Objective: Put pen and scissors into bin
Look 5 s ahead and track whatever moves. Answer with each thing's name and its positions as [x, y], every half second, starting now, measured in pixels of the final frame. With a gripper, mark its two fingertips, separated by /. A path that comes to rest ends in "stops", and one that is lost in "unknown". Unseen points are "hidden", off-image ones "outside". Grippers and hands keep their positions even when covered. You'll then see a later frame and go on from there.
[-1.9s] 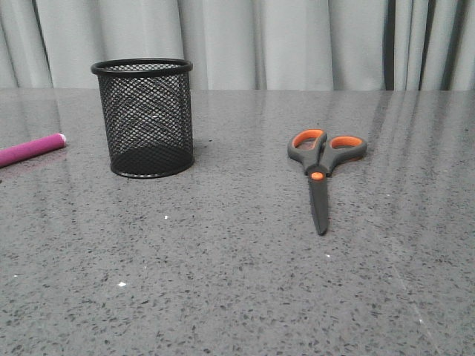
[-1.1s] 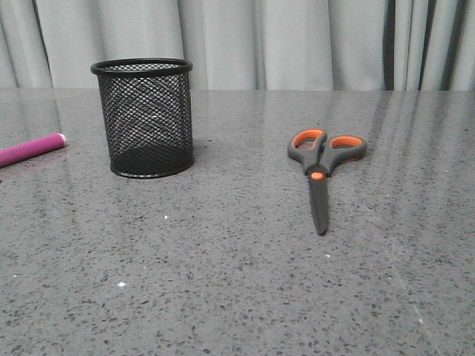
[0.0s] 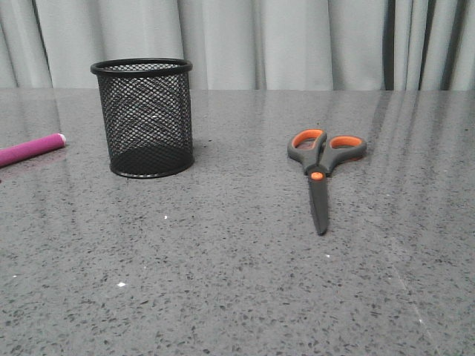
pink pen: [24, 151] [24, 151] [24, 151] [24, 151] [24, 151] [24, 151] [24, 151] [24, 151] [24, 107] [24, 51] [57, 15]
robot's left gripper: outside outside outside outside outside outside outside outside/[18, 173] outside/[16, 185] outside/[3, 114] outside

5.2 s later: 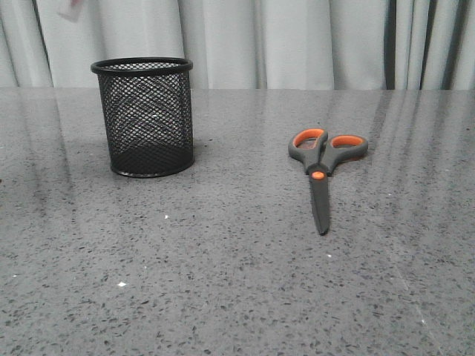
pink pen: [73, 3] [126, 28] [147, 43] [148, 61] [148, 94] [148, 101] stops
robot's left gripper: outside outside [158, 18]/[164, 15] [152, 23]/[169, 17] outside outside outside outside outside outside outside

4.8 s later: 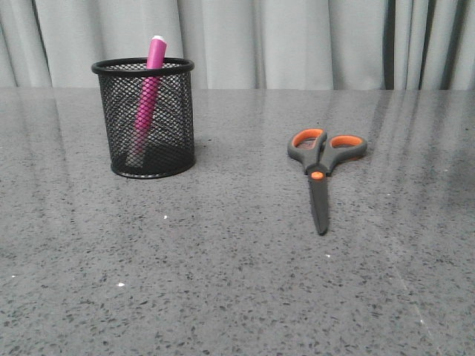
grey and orange scissors: [323, 168] [323, 168] [323, 168] [323, 168] [323, 168] [323, 168] [322, 168] [325, 164] [321, 97] [265, 22] [196, 6]
robot's right gripper: outside [392, 36]/[434, 35] [304, 96]/[352, 104] [294, 127]/[344, 126] [297, 147]/[347, 146] [294, 155]/[343, 154] [295, 164]/[344, 163] [306, 164]/[332, 162] [317, 98]/[341, 96] outside outside

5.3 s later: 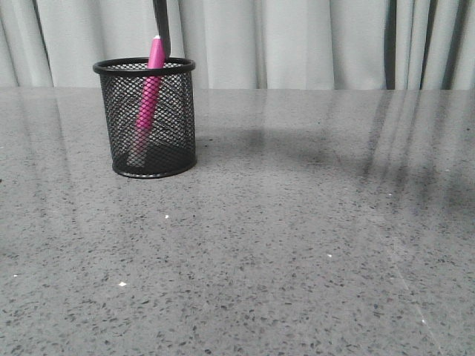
grey and orange scissors: [160, 6] [148, 24] [136, 43] [128, 59] [137, 65] [134, 68] [130, 71] [125, 73] stops
robot's right gripper: outside outside outside [110, 33]/[128, 35] [123, 37]/[140, 38] [118, 36]/[142, 37] [110, 29]/[144, 33] outside outside outside outside

